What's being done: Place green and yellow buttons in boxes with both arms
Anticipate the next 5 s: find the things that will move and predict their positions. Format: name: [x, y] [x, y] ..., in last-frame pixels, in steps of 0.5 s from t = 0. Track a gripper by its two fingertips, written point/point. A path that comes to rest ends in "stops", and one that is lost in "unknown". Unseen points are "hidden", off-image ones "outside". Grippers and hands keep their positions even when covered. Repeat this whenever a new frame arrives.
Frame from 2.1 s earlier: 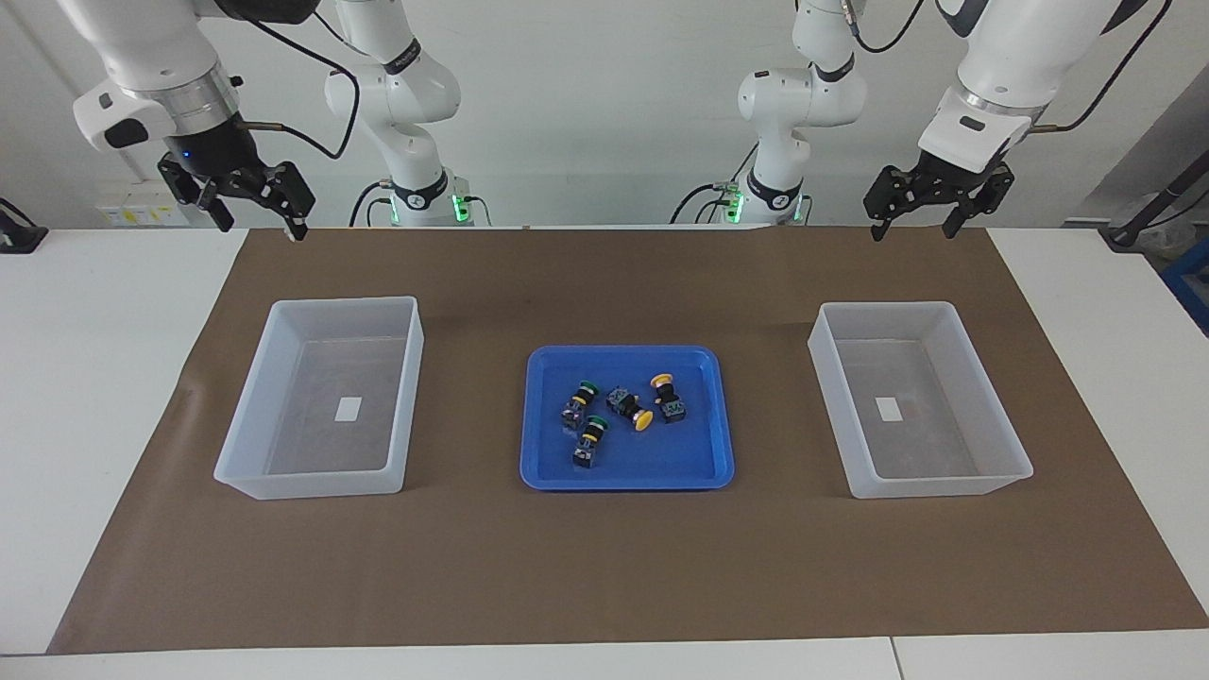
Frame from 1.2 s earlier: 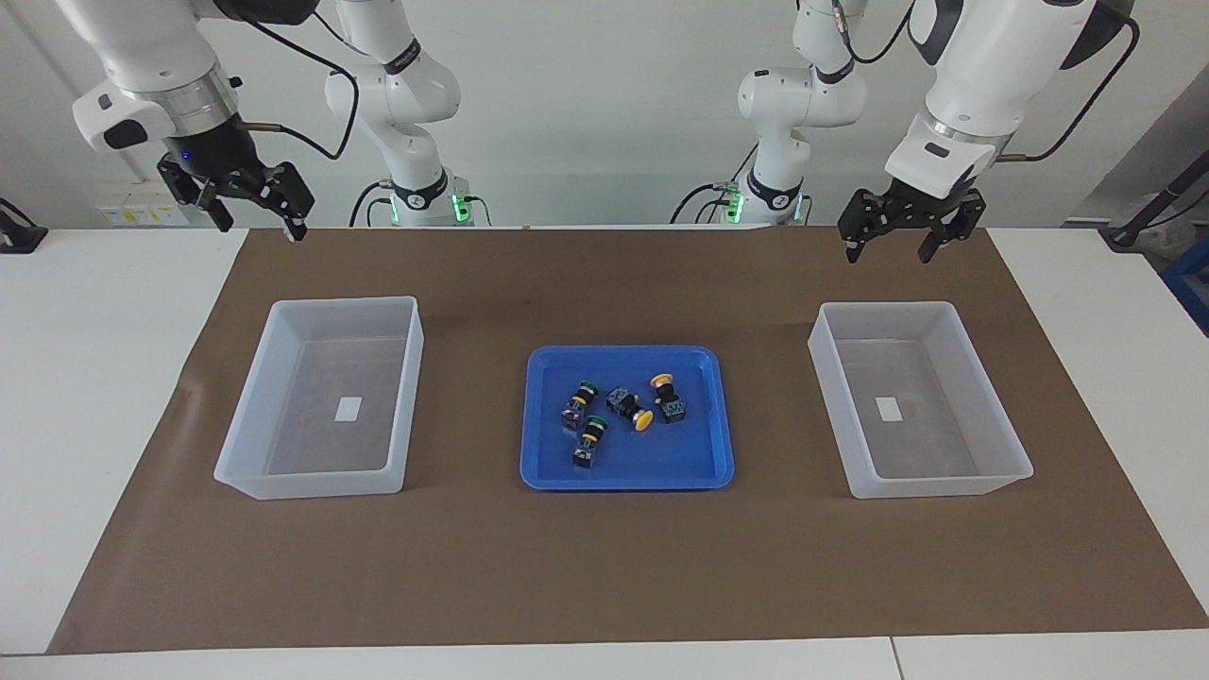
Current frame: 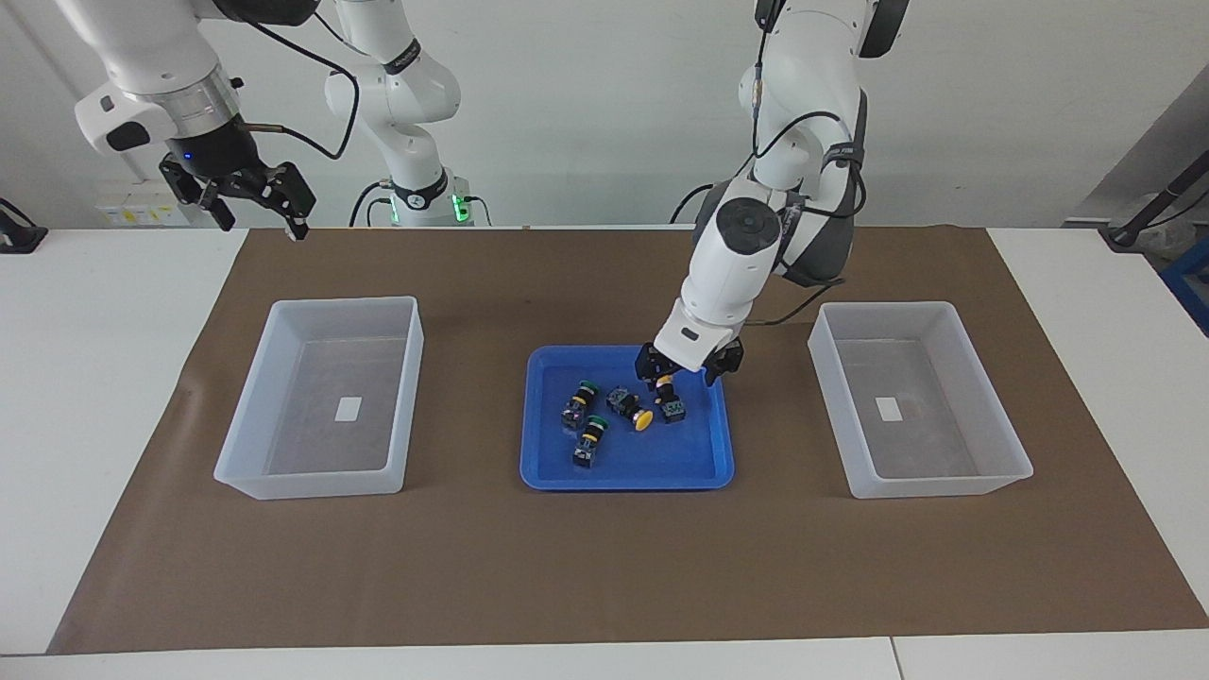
yellow push button: [667, 397] [667, 397] [667, 397] [667, 397] [672, 396] [724, 393] [830, 399] [931, 408] [932, 421] [904, 430] [897, 434]
robot's left gripper: [654, 388]/[707, 383] [649, 400]/[698, 395] [645, 406]/[688, 401] [654, 407]/[678, 404] [655, 405]/[679, 402] [696, 401]/[723, 395] [804, 406]/[832, 401] [918, 408]/[947, 408] [913, 422]/[940, 424] [888, 434]/[914, 436] [882, 440]/[907, 441]
robot's right gripper: [231, 225]/[299, 233] [226, 225]/[294, 234] [226, 225]/[294, 234] [228, 226]/[295, 234] [229, 226]/[297, 234] [251, 252]/[318, 257] [410, 331]/[472, 329] [523, 374]/[578, 373] [547, 390]/[599, 387] [548, 401]/[598, 396] [560, 401]/[596, 397]

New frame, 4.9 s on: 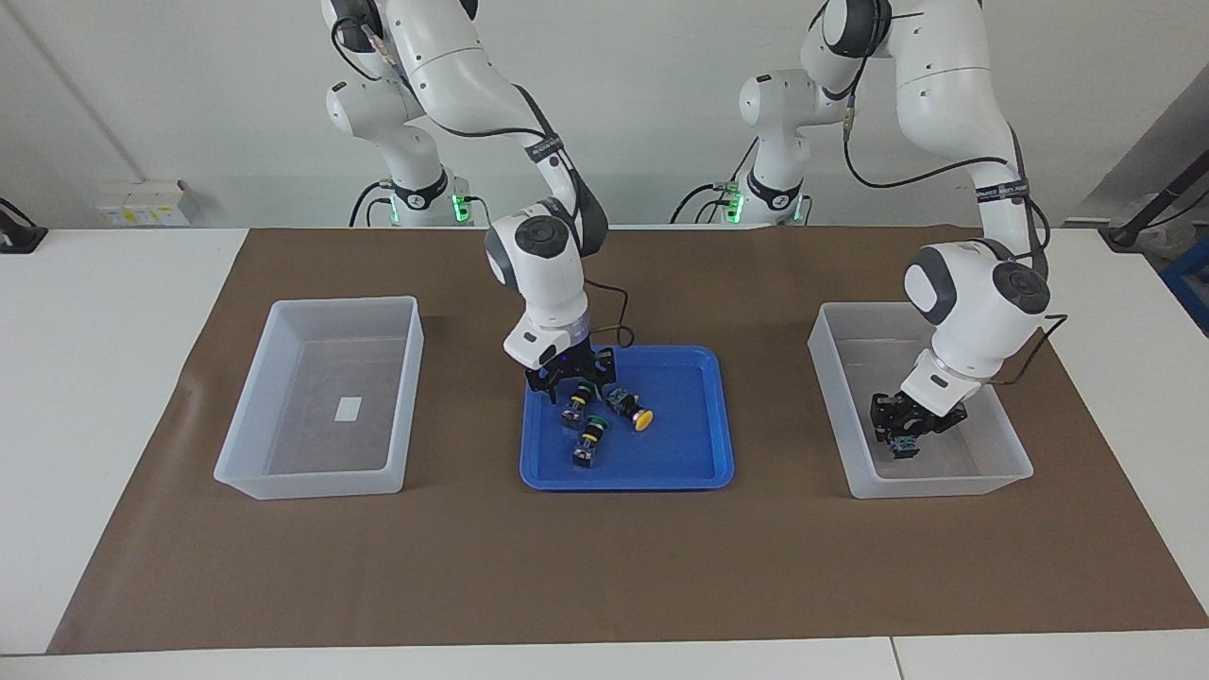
green push button: [578, 402] [576, 390] [547, 336] [419, 336] [328, 364] [327, 391] stops
robot's left gripper: [883, 439]/[909, 441] [879, 439]/[905, 441] [876, 438]/[914, 441] [900, 427]/[943, 433] [862, 425]/[904, 429] [776, 419]/[816, 417] [680, 407]/[715, 392] [640, 415]/[668, 396] [618, 414]/[645, 395] [615, 417]/[641, 399] [612, 416]/[634, 400]
robot's right gripper: [555, 401]/[598, 396] [570, 391]/[588, 390] [544, 331]/[563, 331] [417, 325]/[438, 326] [310, 351]/[330, 352] [333, 387]/[351, 389] [316, 389]/[360, 392] [276, 350]/[335, 352] [226, 262]/[293, 268] [221, 235]/[288, 241] [219, 235]/[285, 242]

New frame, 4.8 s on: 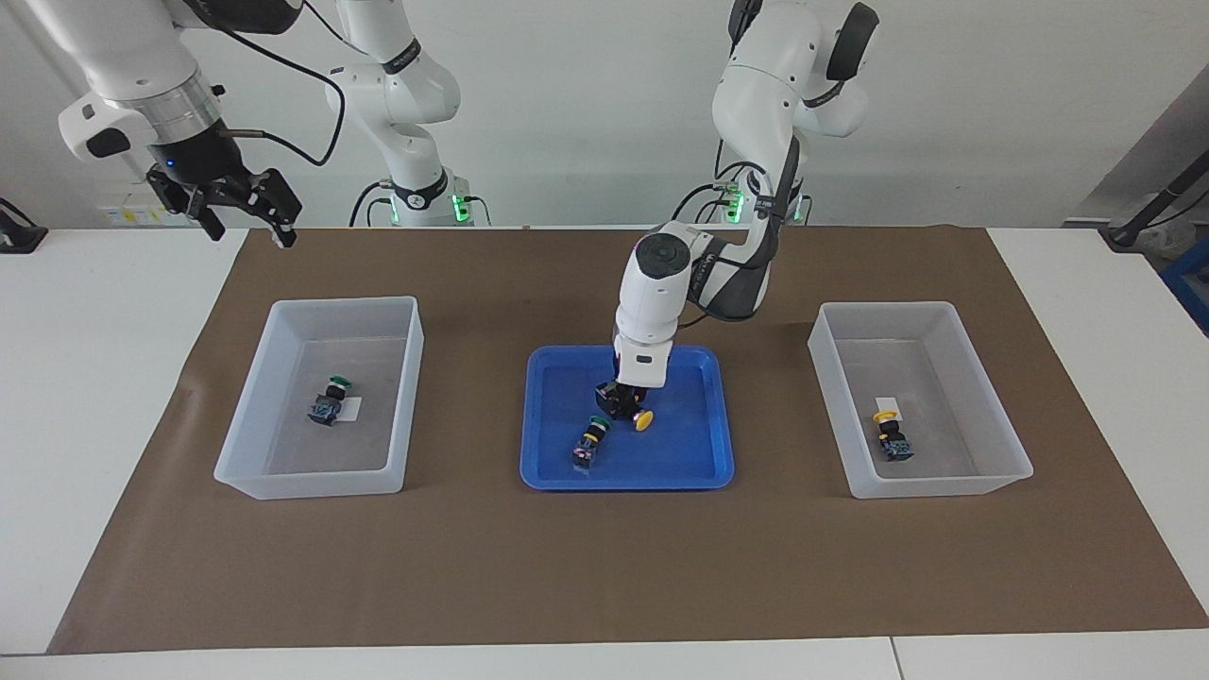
yellow push button: [631, 408] [631, 408] [641, 409] [681, 414] [791, 421] [895, 426] [947, 424] [950, 419] [942, 423] [933, 427] [928, 429]
green push button: [589, 442] [589, 442] [589, 442] [589, 442] [589, 442] [589, 442] [589, 442] [589, 442] [587, 442] [583, 439] [505, 414]
robot's left gripper: [612, 418]/[637, 400] [613, 413]/[629, 401] [619, 414]/[635, 403] [653, 409]/[672, 396] [767, 416]/[790, 407] [893, 412]/[919, 409] [932, 419]/[957, 420] [937, 412]/[961, 413] [924, 417]/[947, 417] [918, 421]/[941, 421] [911, 420]/[952, 419]
robot's right gripper: [220, 235]/[287, 241] [217, 235]/[283, 242] [218, 236]/[285, 243] [233, 240]/[299, 247] [356, 304]/[419, 313] [474, 383]/[528, 399] [559, 416]/[609, 431] [558, 427]/[609, 440] [562, 434]/[611, 444] [577, 440]/[594, 443] [547, 402]/[566, 404]

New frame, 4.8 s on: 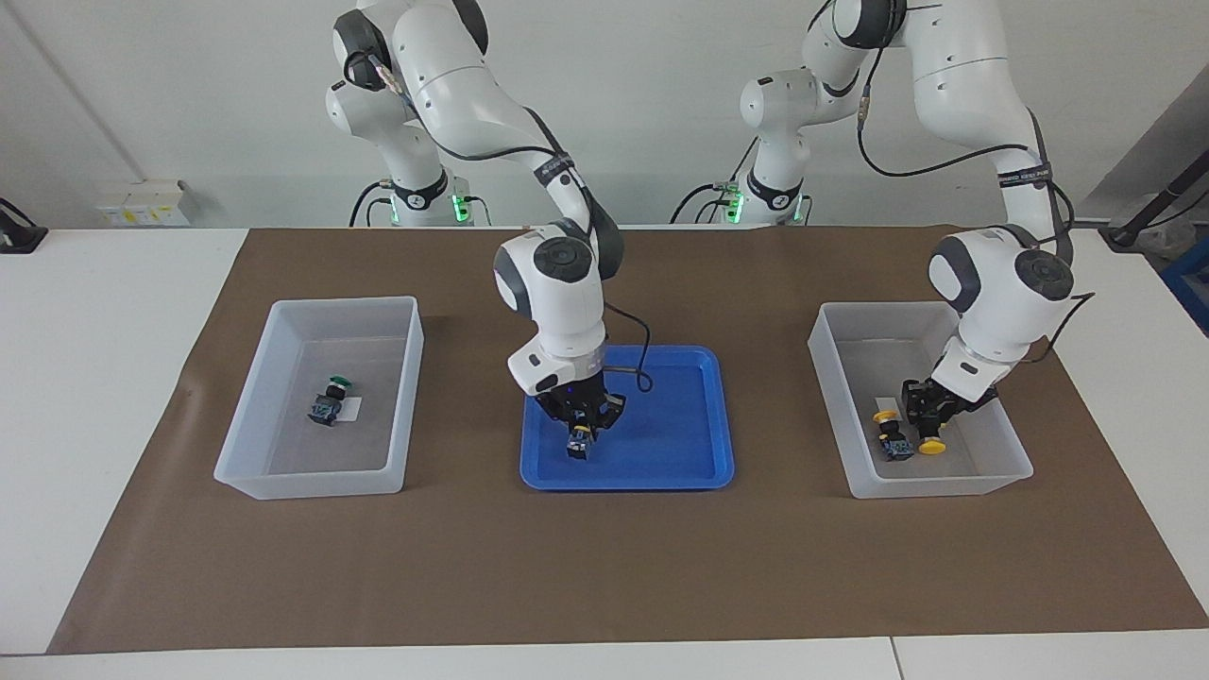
green push button: [580, 434] [426, 392] [297, 358] [327, 378] [350, 390] stops
robot's left gripper: [915, 421]/[943, 420] [917, 419]/[959, 418] [920, 382]/[970, 384] [899, 331]/[955, 332] [885, 288]/[946, 289] [883, 286]/[947, 286] [902, 248]/[970, 248] [902, 256]/[970, 256] [899, 264]/[968, 267] stops
robot's right gripper: [574, 433]/[592, 436] [455, 366]/[476, 368] [284, 357]/[306, 355] [327, 378]/[344, 376] [330, 390]/[366, 386] [288, 376]/[345, 372] [250, 313]/[313, 318] [221, 231]/[290, 237] [221, 215]/[291, 221] stops

